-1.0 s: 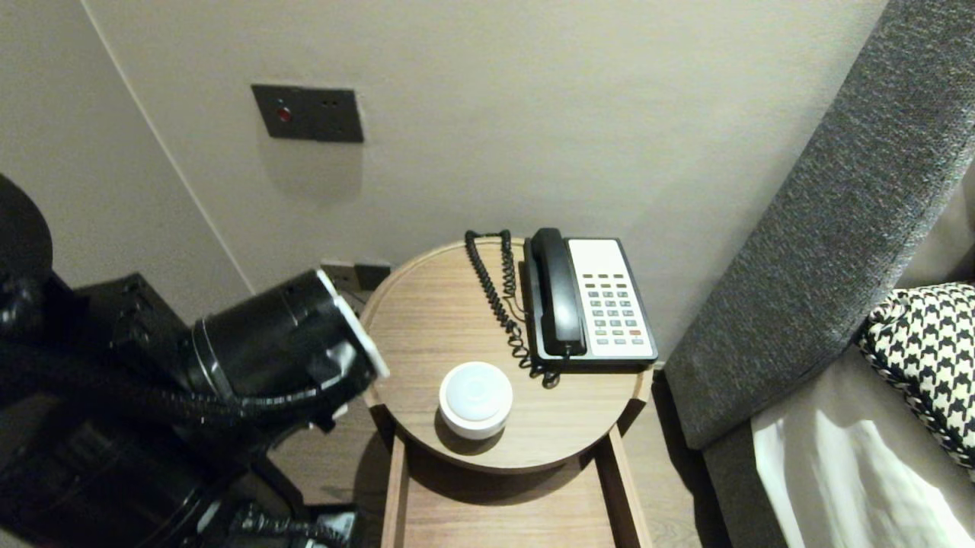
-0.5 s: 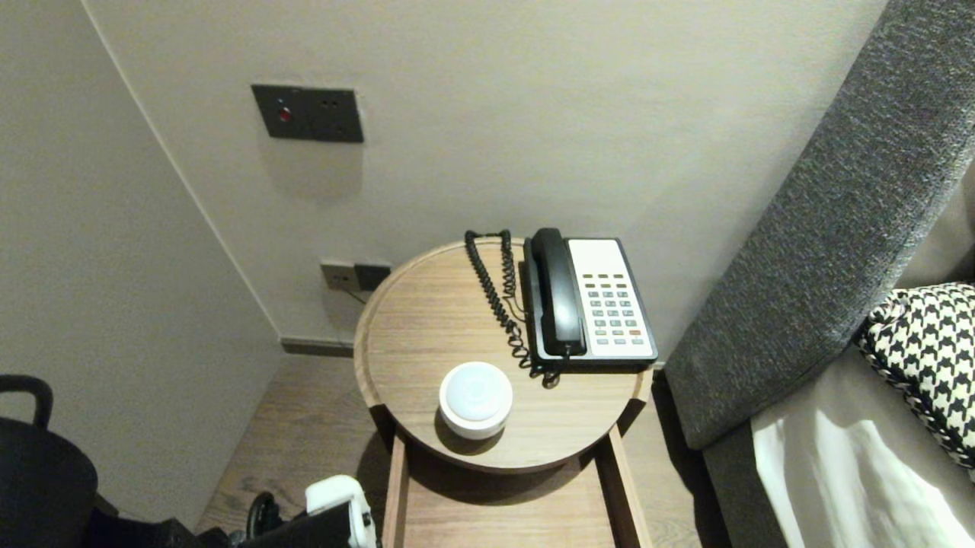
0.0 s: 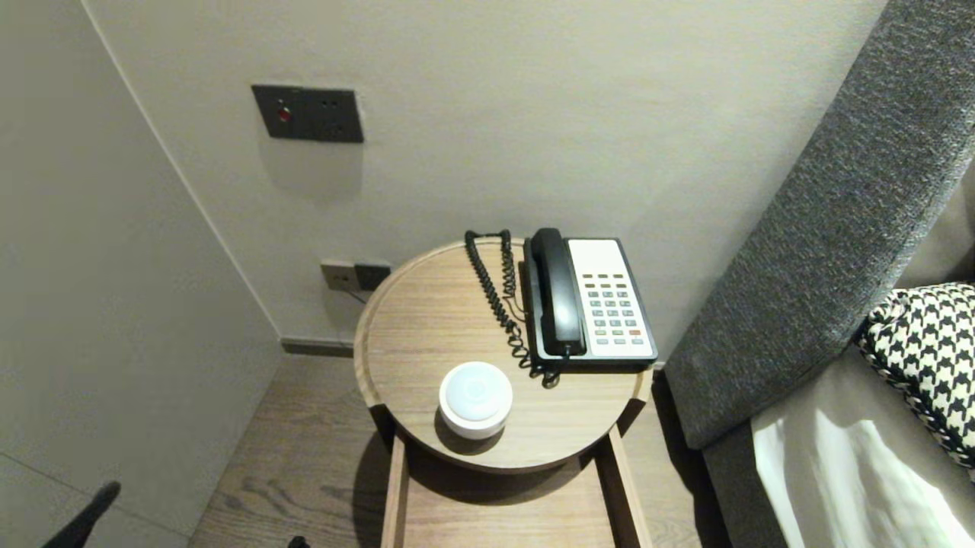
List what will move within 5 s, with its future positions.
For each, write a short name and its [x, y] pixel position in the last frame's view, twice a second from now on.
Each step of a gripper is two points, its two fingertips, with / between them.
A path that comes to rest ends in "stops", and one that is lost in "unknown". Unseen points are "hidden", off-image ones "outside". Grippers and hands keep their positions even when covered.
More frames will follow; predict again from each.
wooden drawer with curved front: [512, 521] [512, 521] [512, 521] [512, 516] [511, 499] [508, 473] [506, 446] [504, 420] stops
robot's left gripper: outside outside outside outside outside [402, 535]/[404, 535] [427, 484]/[429, 484] [434, 462]/[435, 463] [430, 469]/[432, 469] [397, 524]/[399, 524] outside

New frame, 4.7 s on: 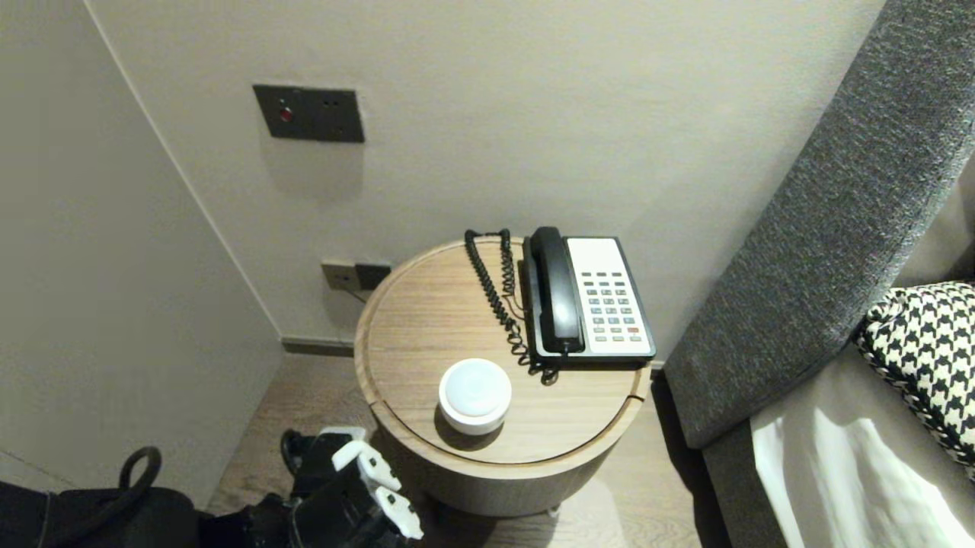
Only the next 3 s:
robot's left gripper: outside outside [118, 524]/[120, 523] outside outside outside outside

